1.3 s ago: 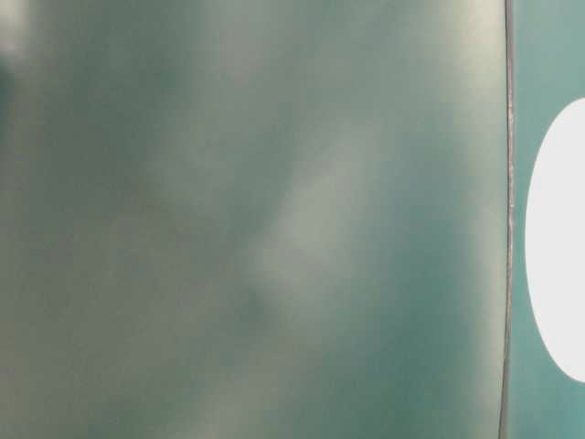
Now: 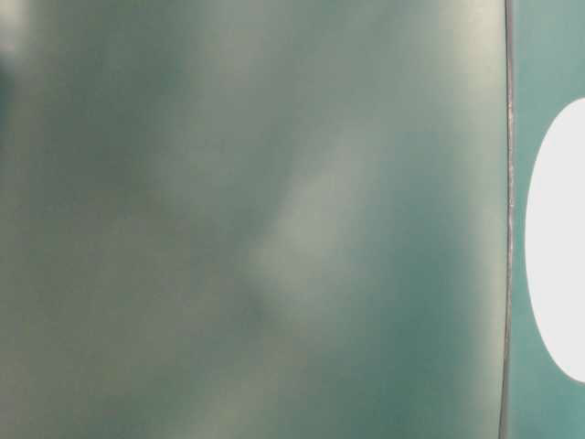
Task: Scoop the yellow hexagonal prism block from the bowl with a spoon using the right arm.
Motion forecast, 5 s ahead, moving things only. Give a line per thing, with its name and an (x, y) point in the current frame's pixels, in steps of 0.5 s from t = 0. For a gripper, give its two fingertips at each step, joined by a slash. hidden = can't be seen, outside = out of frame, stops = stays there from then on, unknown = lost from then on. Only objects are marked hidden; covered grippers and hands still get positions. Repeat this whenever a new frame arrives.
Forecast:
red spoon: hidden hidden hidden hidden hidden hidden hidden hidden hidden (527, 75) (534, 90)
robot's right gripper: outside outside outside outside outside outside outside outside outside (473, 34)/(465, 50) (521, 107)/(509, 119)

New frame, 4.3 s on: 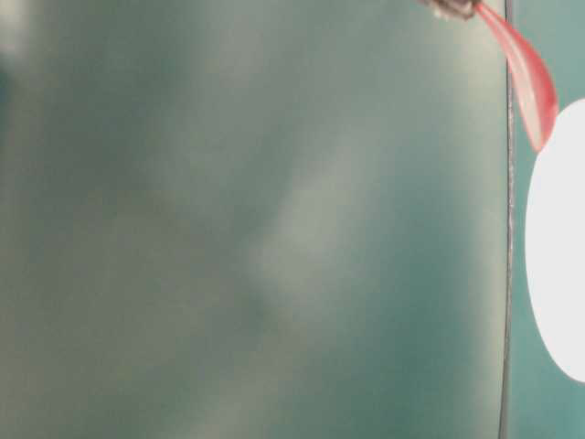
red spoon: (525, 69) (531, 84) (537, 98) (539, 132) (552, 170) (542, 193) (537, 201) (503, 197) (429, 197) (326, 164) (303, 148)
yellow hexagonal block: hidden hidden hidden hidden hidden hidden hidden (545, 292) (449, 291) (335, 246) (313, 230)
robot's right gripper: outside/(461, 17) (501, 85)/(491, 96) (563, 123)/(545, 133) (582, 158)/(560, 163) outside/(562, 199) (560, 226)/(538, 222) (549, 223)/(526, 217) (524, 205)/(500, 200) (432, 190)/(416, 188) (293, 135)/(296, 140) (282, 124)/(286, 131)

